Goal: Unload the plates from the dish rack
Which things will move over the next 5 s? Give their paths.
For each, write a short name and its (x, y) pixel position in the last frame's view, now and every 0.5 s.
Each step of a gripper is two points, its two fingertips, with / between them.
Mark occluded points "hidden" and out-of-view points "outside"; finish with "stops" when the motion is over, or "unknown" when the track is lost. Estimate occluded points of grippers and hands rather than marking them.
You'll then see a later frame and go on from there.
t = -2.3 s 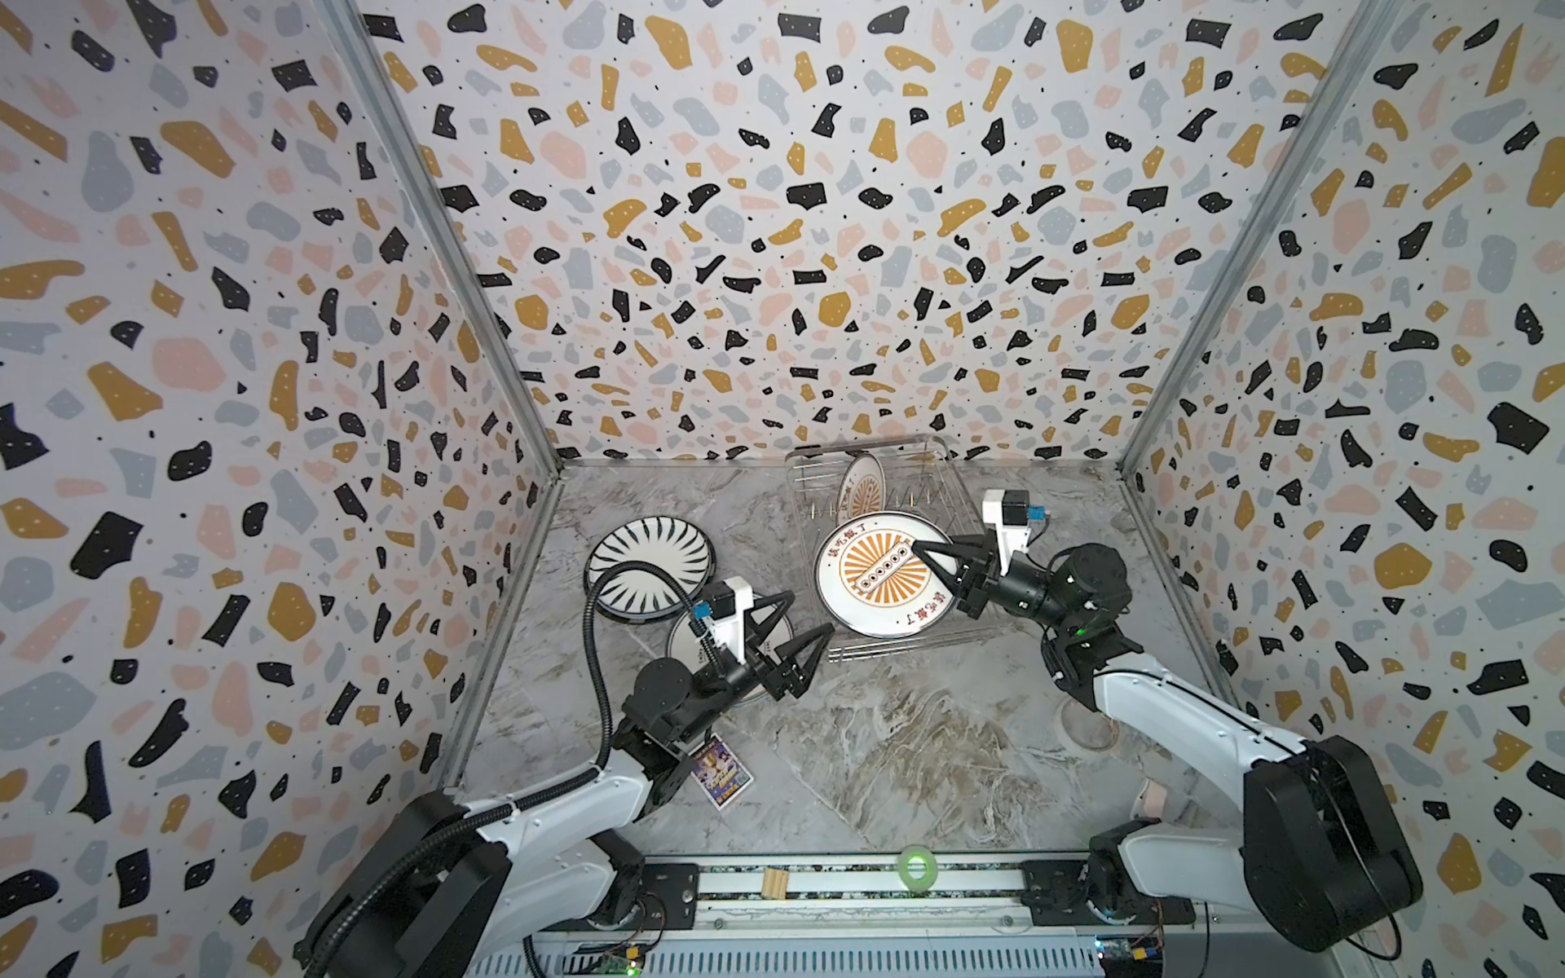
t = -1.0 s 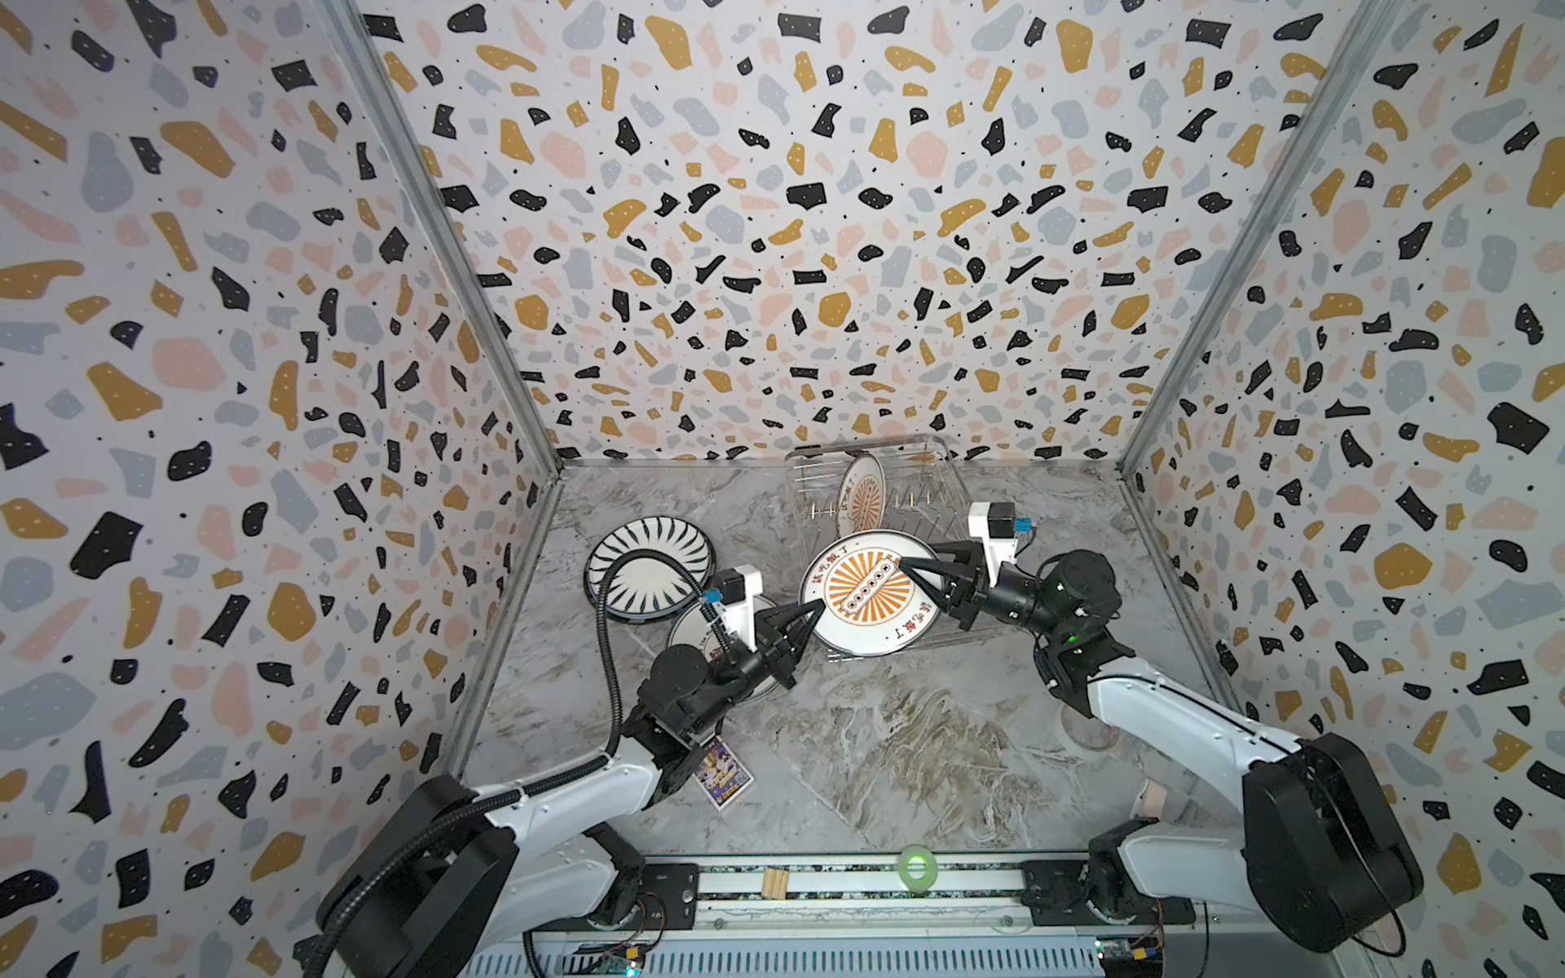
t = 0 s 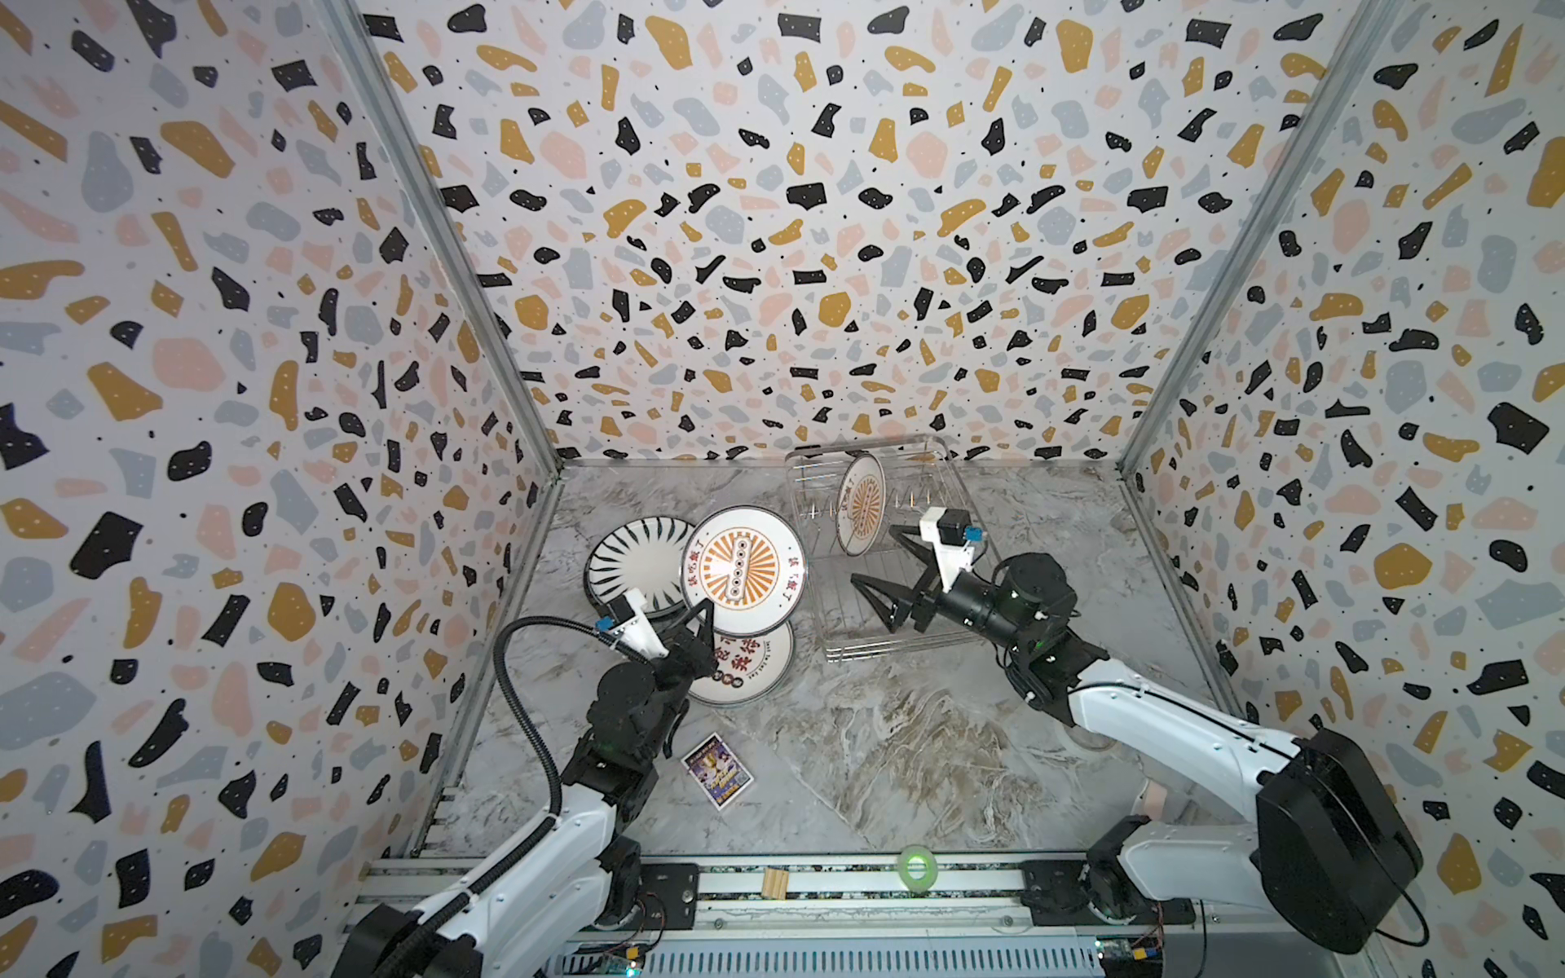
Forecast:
orange sunburst plate: (741, 570) (736, 594) (729, 619) (725, 633) (724, 640) stops
robot's left gripper: (709, 602)/(710, 601) (707, 623)/(707, 622) (700, 652)/(700, 651) (701, 666)/(702, 664) (702, 673)/(702, 671) (693, 674)/(699, 658) (678, 667)/(688, 652) (680, 669)/(693, 653) (676, 672)/(694, 651) (661, 656)/(700, 618) (737, 568)/(776, 559)
robot's right gripper: (856, 574)/(892, 530) (780, 611)/(810, 554) (753, 644)/(780, 585) (754, 643)/(782, 586) (757, 645)/(786, 589) (759, 643)/(789, 586) (761, 641)/(791, 584) (763, 641)/(793, 585) (763, 638)/(795, 582) (777, 604)/(819, 553) (869, 503)/(923, 491)

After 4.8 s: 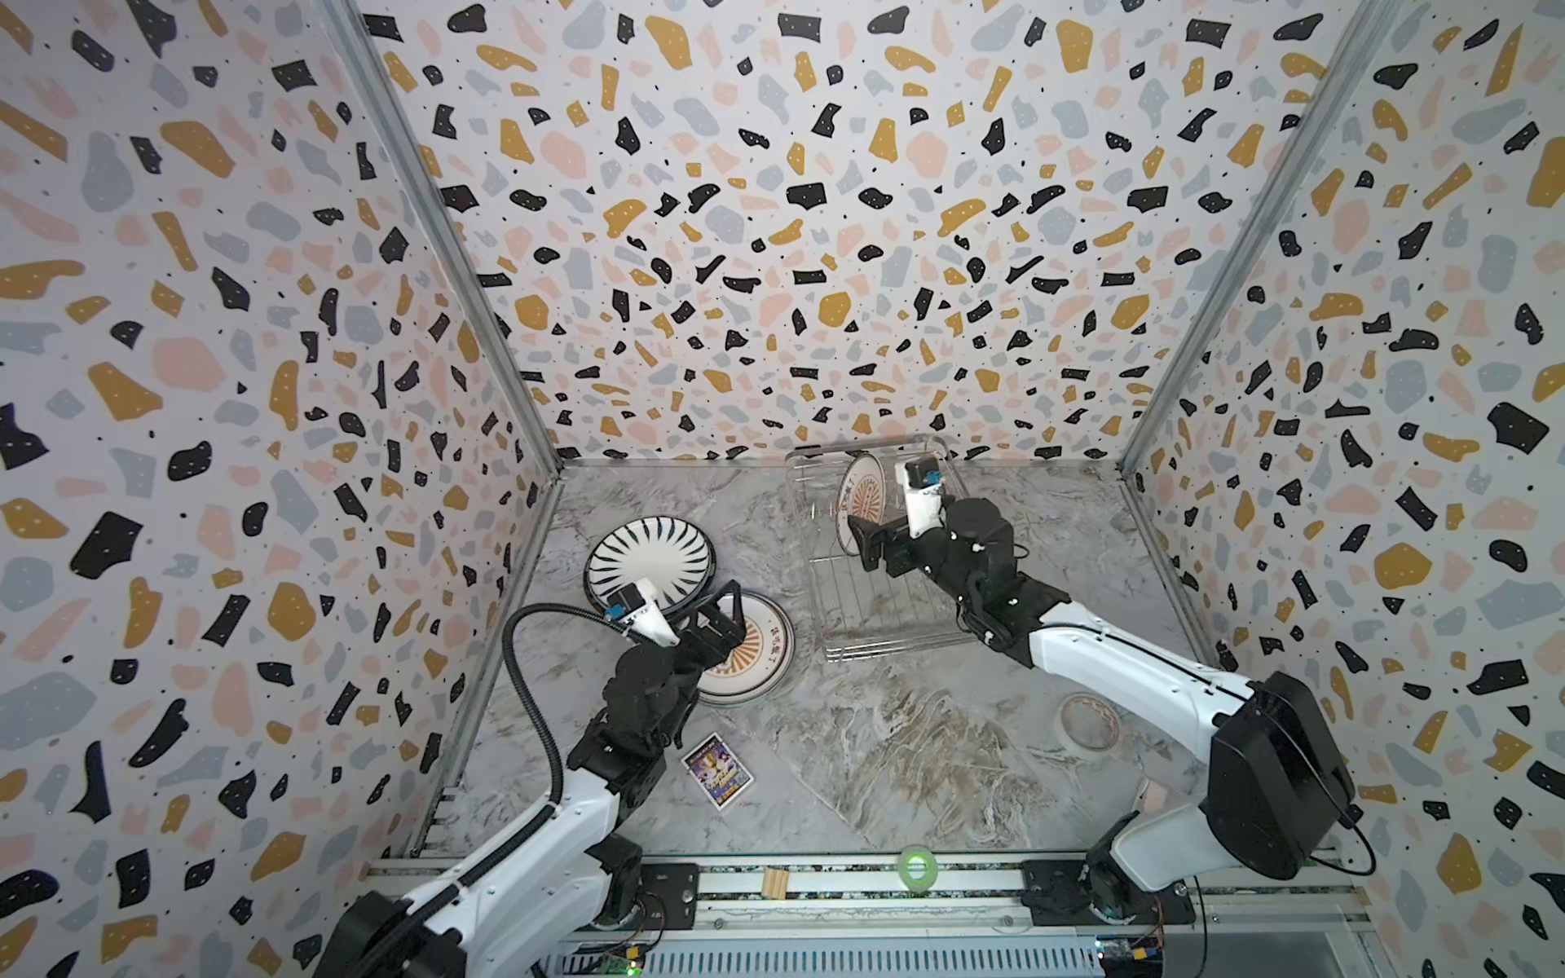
orange sunburst plate: (861, 504) (861, 504) (861, 504) (862, 504) (865, 502) (876, 490) (899, 479) (930, 504) (901, 538) (890, 556) (879, 567)
robot's left gripper: (697, 605)/(736, 583) (765, 550)/(807, 549) (772, 550)/(818, 549) (772, 554)/(818, 551) (768, 554)/(814, 549) (756, 559)/(804, 552) (753, 566)/(799, 558) (740, 564)/(786, 557) (770, 569)/(811, 584) (817, 579)/(839, 594) (831, 584)/(832, 584)
robot's right gripper: (848, 521)/(903, 499) (867, 488)/(919, 483) (870, 481)/(890, 480) (878, 481)/(883, 481) (878, 480)/(882, 480) (881, 467)/(885, 466) (918, 468)/(922, 467) (972, 487)/(976, 487) (948, 514)/(950, 512) (936, 529)/(937, 526) (928, 536)/(930, 533)

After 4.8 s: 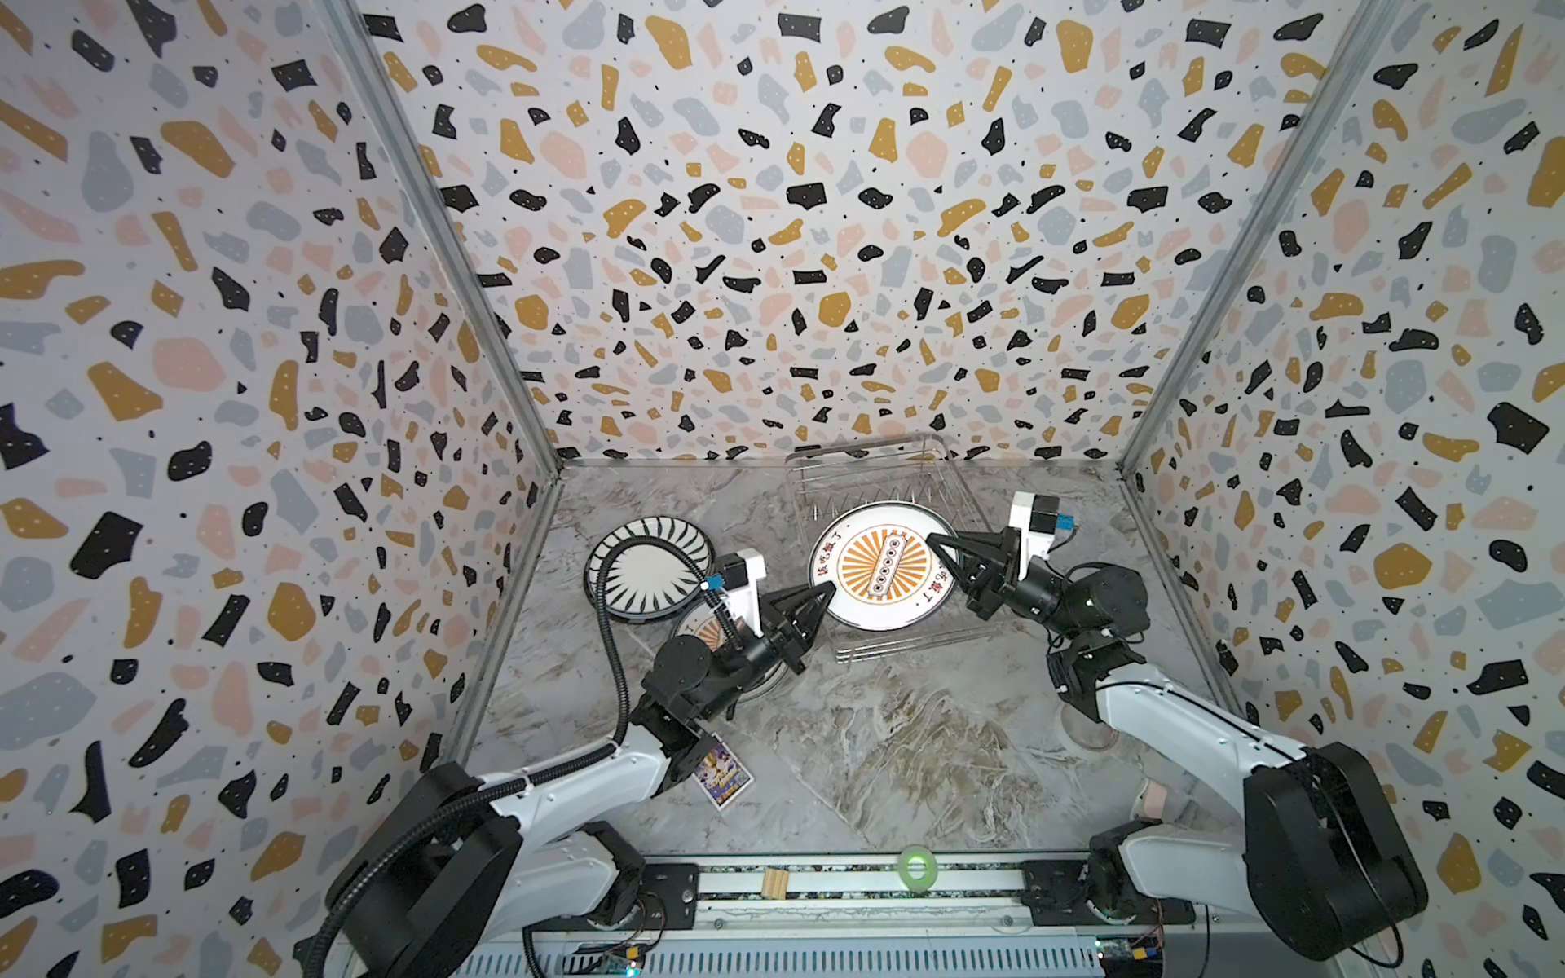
orange sunburst plate: (883, 567) (874, 567) (866, 567) (822, 561) (778, 555) (728, 569) (718, 602) (719, 618) (723, 630) stops
robot's left gripper: (831, 584)/(835, 587) (829, 583)/(830, 584) (809, 586)/(809, 587) (760, 583)/(761, 583) (734, 589)/(736, 589) (697, 608)/(698, 607) (689, 641)/(690, 640) (694, 664)/(695, 662) (698, 668)/(698, 667) (691, 673)/(697, 656) (682, 677)/(698, 641)
robot's right gripper: (931, 535)/(932, 532) (926, 537)/(928, 533) (921, 545)/(937, 516) (917, 545)/(948, 505) (851, 583)/(884, 528) (791, 595)/(826, 542) (764, 607)/(798, 555) stops

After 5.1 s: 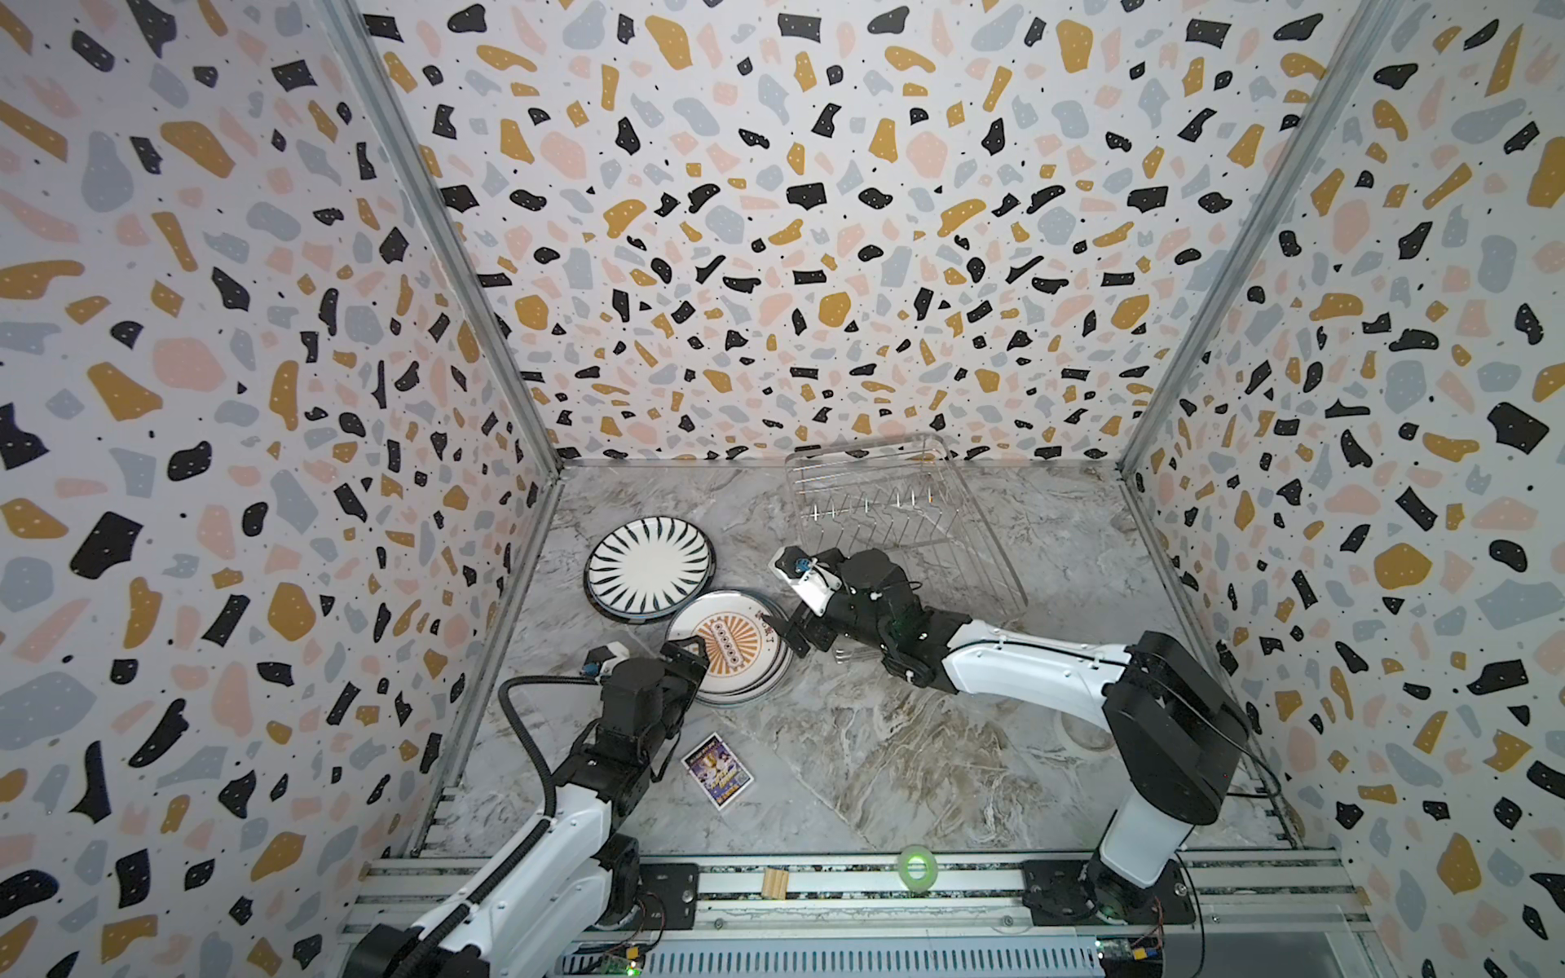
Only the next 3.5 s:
robot's left gripper: (682, 680)/(700, 638) (688, 678)/(707, 639) (687, 679)/(709, 635) (651, 630)/(682, 591) (558, 584)/(616, 541) (527, 648)/(586, 605) (546, 651)/(604, 616) (566, 641)/(624, 615)
robot's right gripper: (763, 618)/(799, 565) (767, 619)/(804, 566) (770, 615)/(808, 562) (844, 557)/(901, 522) (1039, 531)/(1107, 544) (1090, 605)/(1155, 631) (1060, 604)/(1125, 620) (1040, 605)/(1104, 612)

